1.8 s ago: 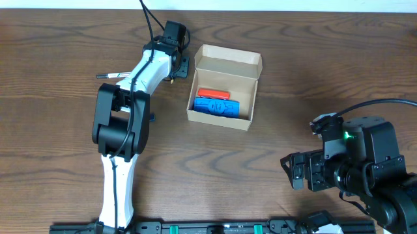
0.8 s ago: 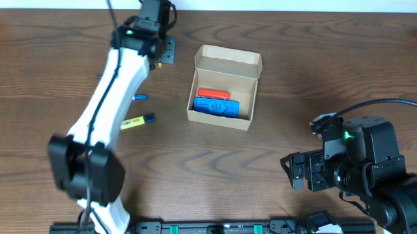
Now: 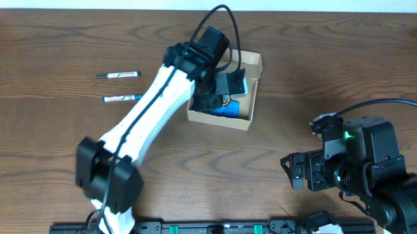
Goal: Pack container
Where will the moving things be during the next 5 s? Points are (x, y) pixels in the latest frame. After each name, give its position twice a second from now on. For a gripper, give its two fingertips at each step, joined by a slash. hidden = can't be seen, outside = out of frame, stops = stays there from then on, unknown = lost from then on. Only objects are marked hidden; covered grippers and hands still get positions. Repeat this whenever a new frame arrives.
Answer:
correction tape with yellow gears: (220, 101) (218, 100) (217, 100) (213, 103) (207, 106) (206, 107) (206, 107) (204, 107) stops
cardboard box with lid: (225, 87) (225, 87) (225, 87) (225, 87) (225, 87) (225, 87) (225, 87) (223, 88) (222, 88) (219, 85) (216, 82)
robot's left gripper: (215, 94)/(216, 103) (218, 90)/(217, 100) (215, 92)/(214, 101) (214, 90)/(214, 104) (205, 63)/(213, 90) (159, 54)/(185, 67) (172, 69)/(195, 80) (180, 85)/(197, 94) (188, 90)/(189, 90) (186, 93)/(187, 93) (178, 92)/(191, 92)

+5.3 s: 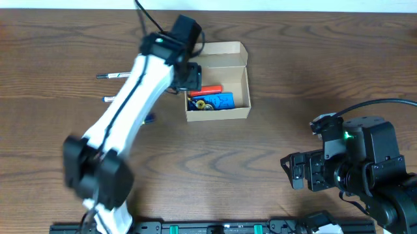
yellow highlighter: (137, 122) (137, 122) (137, 122) (137, 122) (137, 122) (137, 122) (137, 122) (137, 121) (136, 121) (164, 83) (218, 76)
robot's left gripper: (166, 81)/(192, 83) (131, 74)/(169, 79) (114, 113)/(142, 87) (137, 121)/(146, 89) (135, 129)/(139, 101) (139, 131)/(143, 105) (139, 132)/(143, 112) (140, 126)/(143, 117) (139, 127)/(140, 125) (166, 76)/(168, 75) (218, 76)/(220, 75)

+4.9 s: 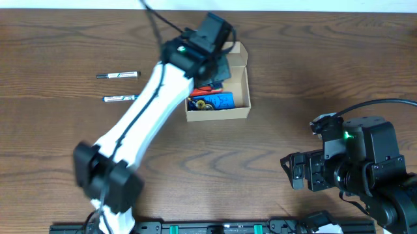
yellow highlighter: (216, 75) (229, 83) (237, 88) (238, 94) stops
white marker with blue cap: (124, 98) (124, 98) (124, 98) (124, 98) (124, 98) (124, 98) (124, 98) (124, 98) (132, 106) (141, 105) (140, 103)
robot's left gripper: (214, 74)/(217, 73) (230, 82)/(233, 82) (238, 89)/(241, 89) (235, 89)/(248, 86) (223, 92)/(235, 89) (128, 82)/(146, 63) (110, 101)/(121, 72) (126, 112)/(131, 84) (134, 121)/(139, 97) (133, 116)/(136, 100) (134, 108)/(134, 106)

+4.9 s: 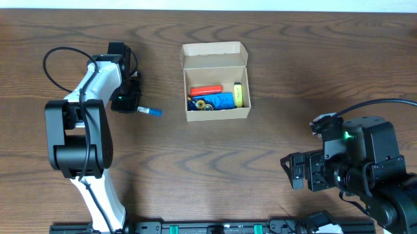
white marker with blue cap: (139, 109) (145, 83) (161, 61) (210, 65) (210, 86) (210, 91) (210, 97) stops
robot's left gripper: (133, 110)/(135, 105) (127, 101)/(127, 100) (157, 47)/(158, 46) (215, 50)/(215, 51) (220, 75)/(220, 76) (222, 88)/(221, 89) (219, 85)/(219, 99) (215, 59)/(219, 76) (122, 29)/(159, 45) (108, 39)/(145, 33) (98, 55)/(122, 33)

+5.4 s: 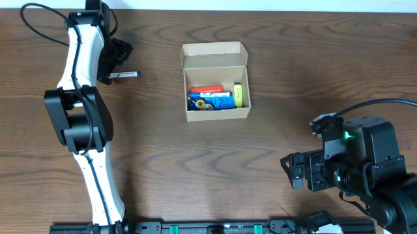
white marker with black cap: (119, 75) (119, 75) (119, 75) (119, 75) (119, 75) (118, 76) (118, 80) (119, 90) (158, 60) (207, 72) (215, 85)
robot's left gripper: (110, 83)/(126, 60) (113, 85)/(125, 62) (115, 87)/(125, 64) (116, 87)/(125, 66) (117, 89)/(125, 69) (118, 87)/(124, 73) (119, 84)/(122, 78) (122, 91)/(122, 90) (152, 38)/(154, 38) (222, 78)/(222, 79) (215, 83)/(215, 84)

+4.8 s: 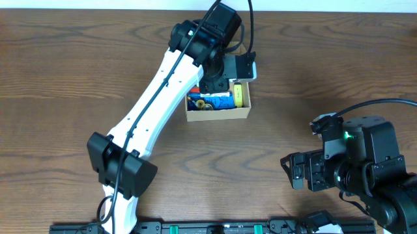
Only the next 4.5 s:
white marker with black cap: (216, 83) (214, 88) (214, 93) (216, 98) stops
robot's left gripper: (218, 80)/(218, 81) (213, 89)/(213, 90) (209, 82)/(210, 94) (213, 65)/(216, 79) (185, 69)/(190, 78) (164, 63)/(171, 67) (166, 61)/(169, 62) (165, 56)/(165, 56) (175, 58)/(175, 58) (181, 55)/(181, 55)
robot's right gripper: (282, 162)/(320, 154) (283, 162)/(320, 154) (283, 162)/(320, 154) (283, 162)/(320, 154) (282, 162)/(320, 154) (280, 152)/(316, 144) (285, 98)/(285, 98) (265, 70)/(265, 70) (250, 64)/(250, 64) (240, 58)/(240, 58)

